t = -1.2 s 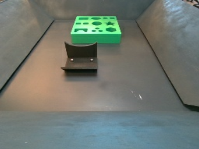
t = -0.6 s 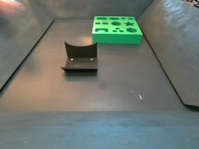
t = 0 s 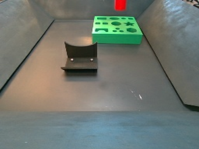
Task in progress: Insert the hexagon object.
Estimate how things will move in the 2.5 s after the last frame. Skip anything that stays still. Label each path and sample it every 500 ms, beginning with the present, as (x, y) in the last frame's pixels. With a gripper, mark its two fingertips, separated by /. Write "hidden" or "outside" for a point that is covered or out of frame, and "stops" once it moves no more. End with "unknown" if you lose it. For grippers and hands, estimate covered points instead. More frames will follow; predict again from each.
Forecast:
red hexagonal peg: (121, 0) (135, 19) (135, 18) (133, 19) (133, 19) (129, 21)
robot gripper: outside (129, 15)/(141, 16) (129, 15)/(141, 16) (126, 15)/(139, 16) (128, 16)/(140, 17) (124, 18)/(135, 20)

